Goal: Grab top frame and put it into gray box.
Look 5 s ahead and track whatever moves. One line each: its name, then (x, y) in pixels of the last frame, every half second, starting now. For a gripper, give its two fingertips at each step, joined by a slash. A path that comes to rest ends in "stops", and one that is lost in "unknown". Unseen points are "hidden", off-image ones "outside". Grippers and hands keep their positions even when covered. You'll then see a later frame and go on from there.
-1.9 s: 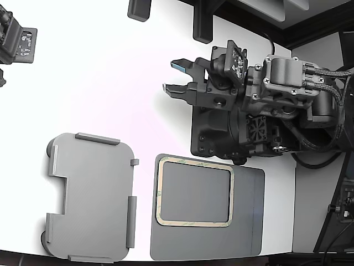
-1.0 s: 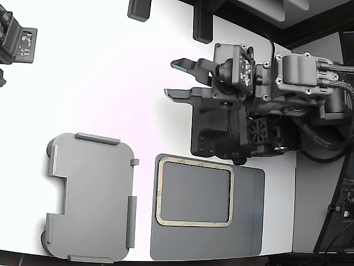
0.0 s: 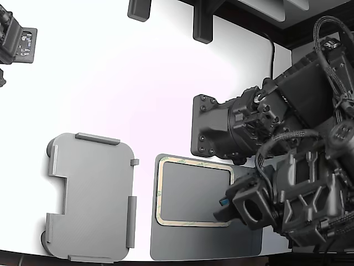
rectangular frame with tan adhesive backing: (196, 193) (196, 193) (196, 193) (196, 193) (196, 193) (196, 193) (196, 193) (196, 193) (195, 195) (201, 207) (200, 220)
black robot gripper: (220, 202)/(214, 215) (218, 209)/(215, 227) (216, 214)/(214, 236) (217, 216)/(217, 238) (212, 218)/(212, 239) (210, 216)/(210, 236) (209, 215)/(209, 233) (209, 216)/(209, 231) (209, 221)/(209, 230) (212, 242)/(211, 249) (194, 252)/(192, 251)

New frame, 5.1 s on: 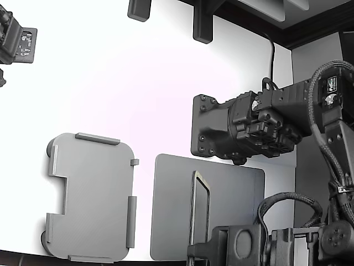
rectangular frame with tan adhesive backing: (199, 223) (181, 249) (139, 233) (105, 208) (96, 199) (97, 199) (98, 198) (96, 197) stops
black robot gripper: (189, 253)/(188, 250) (176, 223)/(176, 215) (152, 192)/(150, 192) (133, 176)/(131, 179) (129, 173)/(126, 175) (130, 173)/(128, 175) (131, 172)/(129, 175) (129, 171)/(127, 173) stops

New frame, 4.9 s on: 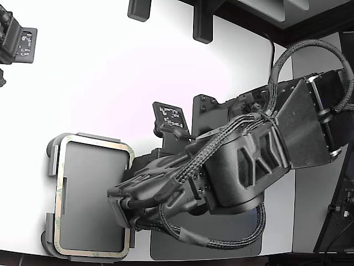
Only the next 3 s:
black robot gripper: (127, 171)/(125, 173) (127, 171)/(125, 173) (131, 168)/(124, 174) (127, 163)/(117, 175) (124, 121)/(104, 132) (156, 57)/(146, 78) (168, 60)/(162, 84)

